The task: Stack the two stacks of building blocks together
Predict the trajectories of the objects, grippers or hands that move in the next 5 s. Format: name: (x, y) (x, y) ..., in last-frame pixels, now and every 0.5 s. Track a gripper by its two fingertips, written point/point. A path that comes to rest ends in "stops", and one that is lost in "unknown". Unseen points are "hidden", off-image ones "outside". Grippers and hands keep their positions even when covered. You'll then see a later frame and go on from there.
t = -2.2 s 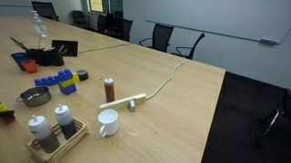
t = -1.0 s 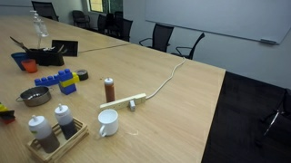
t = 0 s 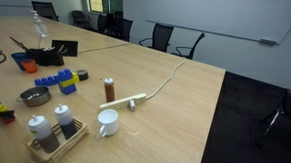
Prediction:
red, yellow and green block stack: (4, 114) (4, 114) (4, 114) (4, 114) (4, 114) (4, 114) (4, 114) (4, 114) (4, 113) (3, 111) (2, 107)
gripper: outside outside outside outside outside outside (4, 100)/outside (10, 103)/outside (5, 103)/outside (3, 104)/outside (2, 98)/outside

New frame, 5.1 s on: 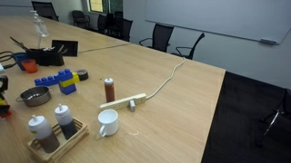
red, yellow and green block stack: (2, 106) (6, 97) (10, 88) (16, 80) (30, 74) (35, 71) (37, 71) (39, 69) (44, 69) (52, 69) (56, 71)
gripper: (2, 97)/outside (2, 89)/outside (12, 81)/(1, 83) (20, 76)/(9, 77) (36, 70)/(28, 71) (39, 68)/(31, 68) (40, 68)/(32, 68) (41, 66)/(34, 65) (46, 67)/(41, 66) (53, 69)/(48, 68) (57, 70)/(53, 68)

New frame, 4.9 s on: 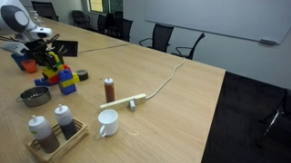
red, yellow and green block stack: (55, 71) (59, 71) (60, 71) (60, 68) (62, 68) (63, 69) (63, 71) (62, 72) stops
gripper: (56, 70)/(52, 69) (59, 70)/(56, 69) (61, 70)/(57, 69) (61, 67)/(57, 66) (64, 67)/(60, 66) (64, 69)/(60, 68) (64, 71)/(60, 70) (63, 72)/(59, 71) (63, 73)/(59, 71) (61, 75)/(55, 73) (61, 76)/(50, 72)

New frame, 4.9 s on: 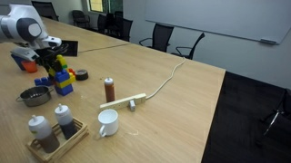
gripper: (60, 76)/(50, 72) (61, 75)/(50, 71) (61, 73)/(50, 69) (61, 72)/(50, 69) (62, 71)/(51, 67) (68, 64)/(58, 62) (68, 60)/(58, 58) (67, 60)/(56, 58) (67, 61)/(56, 58) (66, 62)/(56, 59) (65, 63)/(59, 61)

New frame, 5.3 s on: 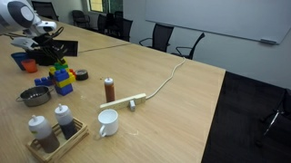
gripper: (64, 63)/(60, 62) (64, 63)/(59, 62) (64, 64)/(60, 63) (65, 65)/(61, 64) (66, 65)/(62, 64) (64, 66)/(60, 65) (62, 67)/(59, 65) (62, 71)/(56, 67) (64, 70)/(54, 65) (58, 65)/(48, 60) (50, 64)/(38, 59)

